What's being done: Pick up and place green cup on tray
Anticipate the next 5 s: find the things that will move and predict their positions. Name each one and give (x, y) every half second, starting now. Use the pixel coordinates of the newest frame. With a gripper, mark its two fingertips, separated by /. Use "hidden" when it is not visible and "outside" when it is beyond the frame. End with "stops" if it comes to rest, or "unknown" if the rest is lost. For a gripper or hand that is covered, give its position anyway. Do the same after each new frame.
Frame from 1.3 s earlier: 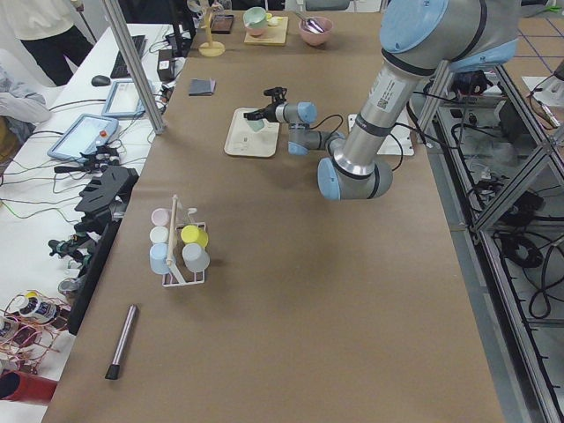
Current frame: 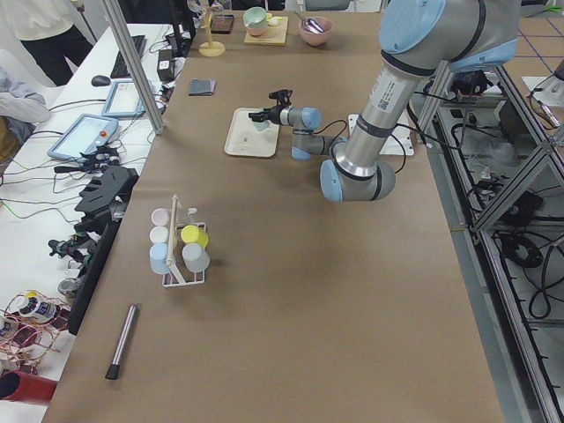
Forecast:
robot's left gripper: (250, 115)/(262, 111) (250, 117)/(262, 112) (251, 118)/(263, 114) (253, 119)/(265, 115) (253, 120)/(265, 115) (253, 121)/(266, 116) (253, 117)/(267, 112) (247, 104)/(262, 99) (222, 107)/(238, 99) (190, 139)/(206, 126) (186, 188)/(198, 166)

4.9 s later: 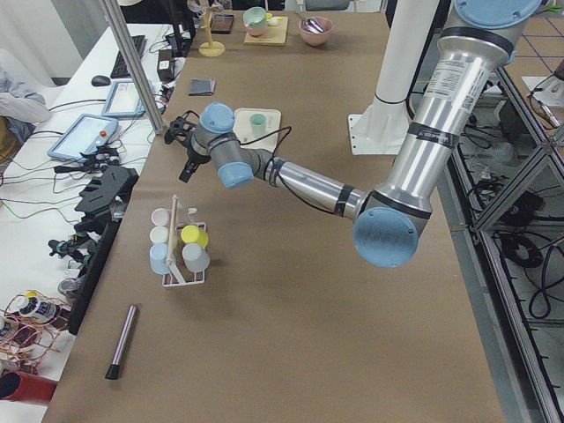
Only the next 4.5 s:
robot's left gripper: (185, 175)/(198, 156) (186, 220)/(194, 192) (192, 245)/(194, 214) (198, 273)/(202, 242) (221, 306)/(226, 273) (247, 305)/(249, 272) (258, 298)/(259, 265) (266, 308)/(265, 275) (261, 315)/(263, 281) (246, 310)/(249, 277)

